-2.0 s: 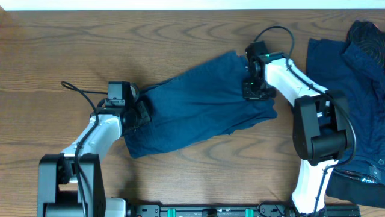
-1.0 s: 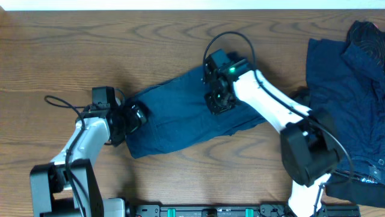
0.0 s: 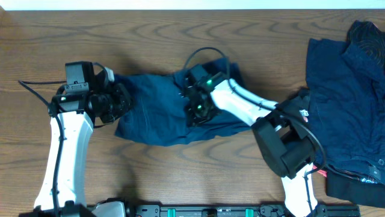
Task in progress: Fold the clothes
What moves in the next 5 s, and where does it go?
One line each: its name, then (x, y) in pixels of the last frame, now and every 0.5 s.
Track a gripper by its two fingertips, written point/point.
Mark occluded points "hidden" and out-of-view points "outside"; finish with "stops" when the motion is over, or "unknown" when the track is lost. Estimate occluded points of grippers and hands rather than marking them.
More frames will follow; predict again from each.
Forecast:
dark blue shorts: (183, 106) (180, 107) (171, 95) (162, 88) (161, 93) (171, 92) (180, 91) (183, 94) (187, 95) (187, 95) (190, 94)
robot's left gripper: (134, 101)/(134, 101) (143, 97)/(143, 97) (128, 75)/(128, 75) (129, 75)/(129, 75) (129, 75)/(129, 74) (142, 71)/(142, 71) (170, 71)/(170, 71) (189, 85)/(198, 85) (163, 67)/(183, 66) (161, 85)/(176, 83) (161, 100)/(177, 98)
robot's right gripper: (188, 125)/(193, 123) (161, 127)/(167, 124) (183, 106)/(191, 103) (156, 120)/(163, 116) (147, 128)/(154, 122) (199, 97)/(209, 93) (214, 106)/(223, 103) (213, 107)/(222, 104) (230, 106)/(237, 105) (202, 78)/(209, 75) (213, 84)/(220, 82)

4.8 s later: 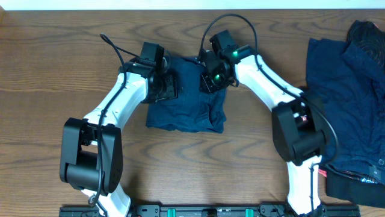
dark blue shorts: (187, 95) (194, 92) (202, 89) (205, 88) (204, 88) (203, 88) (201, 88) (200, 89) (199, 86) (197, 83) (197, 83)
robot's left gripper: (160, 96)/(176, 93) (165, 107)/(181, 105) (169, 124)/(177, 124) (155, 51)/(176, 51) (168, 62)/(186, 63) (166, 97)/(176, 96) (154, 85)/(177, 82) (163, 73)/(185, 75) (179, 78)/(180, 78) (176, 70)/(177, 70) (176, 72)/(177, 72)
robot's right gripper: (202, 89)/(209, 86) (225, 77)/(234, 76) (229, 71)/(240, 70) (211, 101)/(219, 100) (210, 118)/(218, 116) (232, 89)/(242, 88) (238, 88)/(250, 86) (238, 90)/(250, 89) (241, 89)/(251, 89) (243, 78)/(253, 80) (235, 85)/(245, 87)

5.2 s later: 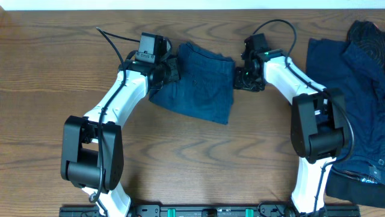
robot's left gripper: (176, 72)/(176, 72) (175, 73)/(176, 73) (175, 73)/(176, 73) (175, 73)/(176, 73) (173, 78)/(174, 78) (163, 85)/(164, 85) (149, 83)/(164, 78) (149, 77)/(161, 74) (158, 86)/(159, 85) (156, 92)/(163, 91) (131, 67)/(157, 62)
robot's right gripper: (233, 86)/(243, 87) (224, 89)/(235, 89) (226, 86)/(237, 86) (229, 84)/(240, 84) (230, 83)/(241, 83) (231, 84)/(242, 83) (232, 85)/(243, 84) (235, 84)/(247, 83) (215, 78)/(221, 77) (216, 97)/(226, 94) (214, 97)/(228, 94)

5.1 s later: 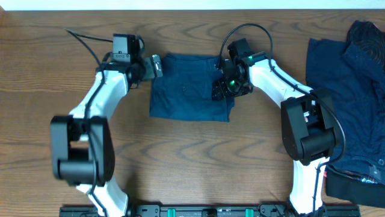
dark blue shorts: (191, 88) (192, 88) (179, 78) (120, 71) (84, 75) (81, 81) stops
robot's left gripper: (136, 72)/(161, 67) (154, 78)/(175, 73) (164, 73)/(165, 72) (76, 66)/(76, 65) (45, 88)/(45, 87) (60, 117)/(70, 93) (55, 103)/(67, 78) (128, 81)/(155, 76) (114, 93)/(147, 91) (106, 123)/(140, 121) (106, 127)/(140, 125)
robot's right gripper: (213, 97)/(228, 94) (214, 98)/(229, 95) (220, 101)/(234, 99) (236, 80)/(254, 78) (237, 82)/(254, 80) (236, 82)/(255, 80) (232, 83)/(258, 80) (236, 68)/(263, 64) (260, 62)/(291, 59) (280, 98)/(317, 93) (281, 129)/(317, 125)

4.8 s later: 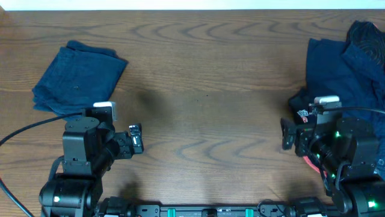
robot's left gripper: (106, 127)/(140, 125) (106, 127)/(140, 125) (106, 127)/(140, 125) (106, 127)/(140, 125) (106, 127)/(140, 125) (106, 127)/(140, 125) (106, 127)/(140, 125) (96, 136)/(132, 134) (98, 124)/(131, 122) (102, 122)/(134, 122) (102, 122)/(134, 122)
robot's right gripper: (282, 119)/(318, 115) (281, 126)/(318, 122) (281, 124)/(317, 121) (282, 124)/(320, 118) (274, 124)/(309, 116) stops

